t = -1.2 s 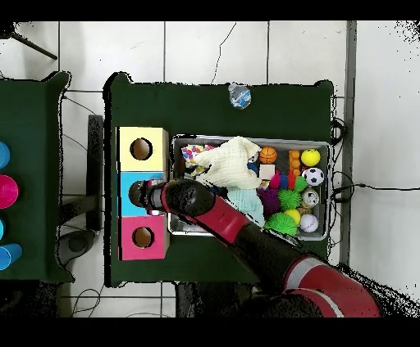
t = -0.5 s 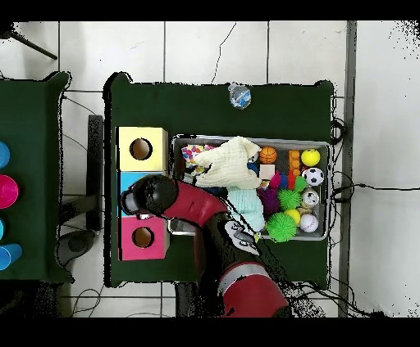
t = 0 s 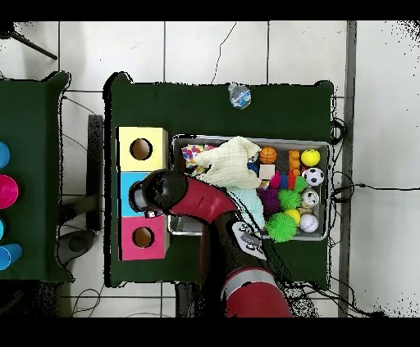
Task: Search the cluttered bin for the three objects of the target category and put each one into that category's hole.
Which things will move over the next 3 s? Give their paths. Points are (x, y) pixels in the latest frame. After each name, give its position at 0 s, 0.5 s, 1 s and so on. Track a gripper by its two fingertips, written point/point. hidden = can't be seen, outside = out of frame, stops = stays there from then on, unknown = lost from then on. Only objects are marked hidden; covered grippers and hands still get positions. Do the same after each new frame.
gripper: (149, 202)/(149, 202) (151, 201)/(151, 201) (160, 208)/(160, 208) (197, 200)/(197, 200) (209, 193)/(209, 193) (216, 191)/(216, 191) (218, 188)/(218, 188)

